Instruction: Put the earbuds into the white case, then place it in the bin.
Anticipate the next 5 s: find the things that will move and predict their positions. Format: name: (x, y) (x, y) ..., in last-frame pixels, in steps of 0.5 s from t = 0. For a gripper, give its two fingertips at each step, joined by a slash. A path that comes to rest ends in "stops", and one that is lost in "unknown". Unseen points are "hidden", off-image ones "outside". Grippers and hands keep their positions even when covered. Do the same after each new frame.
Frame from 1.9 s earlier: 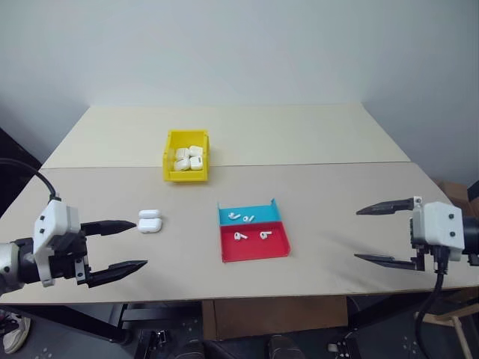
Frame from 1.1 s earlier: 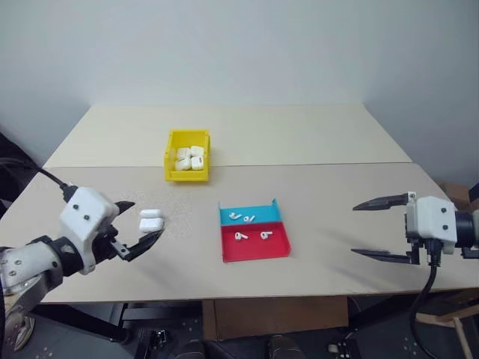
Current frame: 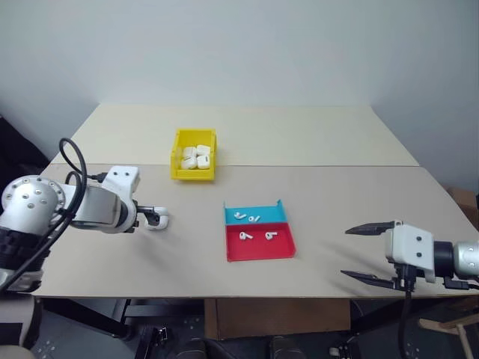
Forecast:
white earbud charging case: (156, 218) (156, 218) (156, 218) (156, 218) (156, 218) (156, 218) (155, 216) (158, 189) (186, 173) (198, 213) (195, 233)
left gripper: (153, 211)/(159, 222) (155, 213)/(171, 220) (151, 218)/(168, 222) (147, 221)/(172, 222) (145, 223)/(174, 222) (144, 222)/(172, 222) (144, 221)/(168, 221) (147, 196)/(170, 196) (178, 175)/(204, 182) (190, 206)/(214, 226) (189, 223)/(211, 248)
right gripper: (345, 233)/(340, 271) (349, 230)/(341, 268) (349, 233)/(341, 270) (348, 234)/(340, 271) (348, 236)/(340, 273) (347, 237)/(338, 274) (346, 236)/(337, 273) (348, 225)/(340, 262) (327, 207)/(327, 246) (295, 214)/(296, 238) (275, 221)/(279, 239)

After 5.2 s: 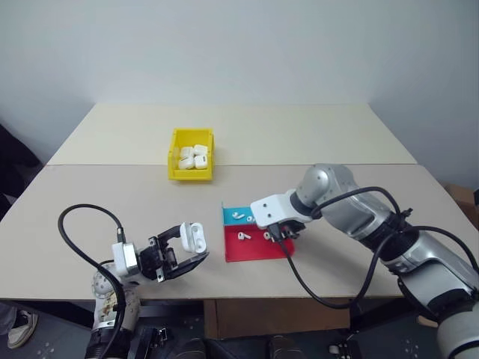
white earbud charging case: (193, 238) (192, 239) (192, 238) (194, 238) (195, 238) (195, 238) (192, 242) (187, 250) (180, 250) stops
left gripper: (187, 227)/(209, 253) (186, 229)/(208, 254) (186, 228)/(208, 252) (188, 228)/(209, 252) (189, 228)/(210, 252) (189, 228)/(210, 252) (187, 232)/(206, 257) (183, 239)/(200, 266) (177, 240)/(193, 266) (178, 238)/(195, 263) (179, 237)/(196, 262)
right gripper: (269, 224)/(274, 239) (264, 227)/(270, 242) (265, 228)/(272, 244) (266, 229)/(276, 244) (269, 228)/(280, 241) (269, 226)/(283, 241) (260, 223)/(273, 241) (245, 220)/(253, 240) (241, 229)/(244, 245) stops

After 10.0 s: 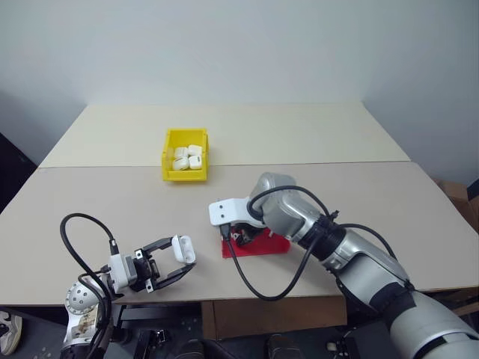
white earbud charging case: (184, 250) (182, 252) (182, 251) (196, 225) (221, 206) (237, 213) (237, 220) (237, 222) (238, 222) (228, 231) (189, 262)
white earbud: (237, 236) (237, 236) (238, 236) (248, 195) (254, 165) (249, 181) (245, 197) (244, 204) (245, 210) (234, 222) (194, 254)
left gripper: (180, 239)/(197, 264) (179, 241)/(195, 265) (178, 241)/(195, 265) (190, 216)/(210, 241) (215, 197)/(237, 225) (232, 202)/(252, 235) (233, 207)/(251, 242) (233, 208)/(251, 244) (234, 209)/(251, 245) (225, 217)/(241, 252) (186, 248)/(201, 281)
right gripper: (235, 231)/(238, 243) (235, 232)/(238, 242) (237, 233)/(239, 241) (245, 190)/(245, 200) (250, 159)/(248, 171) (244, 173)/(242, 188) (240, 190)/(239, 205) (240, 196)/(239, 212) (240, 199)/(240, 218) (243, 194)/(243, 214) (249, 174)/(248, 187)

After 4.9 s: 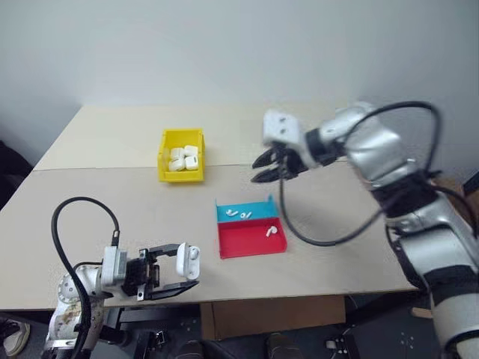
white earbud charging case: (189, 262) (191, 264) (193, 265) (193, 265) (194, 264) (195, 262) (196, 263) (197, 261) (202, 253) (221, 235) (239, 218)
white earbud: (194, 254) (196, 255) (197, 256) (196, 256) (198, 254) (199, 253) (200, 254) (201, 252) (206, 244) (225, 227) (243, 209)
white earbud: (231, 213) (234, 212) (234, 212) (234, 212) (234, 212) (234, 212) (234, 212) (234, 212) (237, 207) (247, 199) (257, 192)
left gripper: (186, 248)/(200, 281) (188, 250)/(204, 282) (189, 251)/(207, 282) (189, 251)/(207, 281) (190, 250)/(208, 280) (191, 249)/(209, 279) (192, 249)/(210, 279) (193, 248)/(210, 278) (197, 240)/(215, 270) (216, 224)/(234, 254) (234, 207)/(254, 238)
right gripper: (252, 167)/(251, 181) (239, 194)/(240, 205) (232, 205)/(234, 215) (231, 207)/(234, 217) (232, 209)/(235, 219) (230, 208)/(233, 219) (230, 208)/(233, 218) (232, 209)/(234, 216) (236, 203)/(237, 211) (246, 195)/(245, 205) (256, 187)/(254, 198)

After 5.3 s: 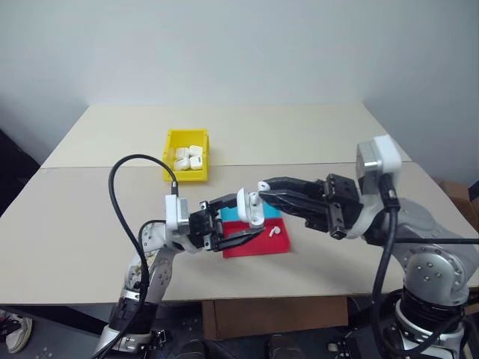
white earbud charging case: (251, 207) (251, 206) (251, 206) (251, 207) (251, 207) (257, 197) (266, 190) (266, 190) (245, 163) (218, 129) (192, 95)
white earbud: (254, 199) (256, 197) (256, 197) (255, 198) (255, 198) (259, 190) (268, 183) hidden hidden hidden hidden
white earbud: (263, 187) (255, 202) (255, 207) (254, 209) (256, 213) (263, 204) (272, 196) hidden hidden hidden hidden
left gripper: (245, 197)/(266, 228) (246, 195)/(266, 227) (246, 196)/(266, 227) (245, 197)/(266, 227) (245, 197)/(265, 227) (251, 189)/(270, 217) (260, 182)/(277, 208) (259, 183)/(276, 208) (237, 160)/(255, 177) (208, 130)/(229, 138) (180, 101)/(203, 99)
right gripper: (262, 182)/(259, 194) (255, 197)/(251, 210) (254, 202)/(251, 215) (253, 203)/(250, 217) (253, 203)/(249, 224) (271, 194)/(270, 202) (257, 205)/(257, 209) (256, 205)/(255, 208) (265, 203)/(264, 206) (275, 202)/(275, 205) (286, 200)/(285, 203)

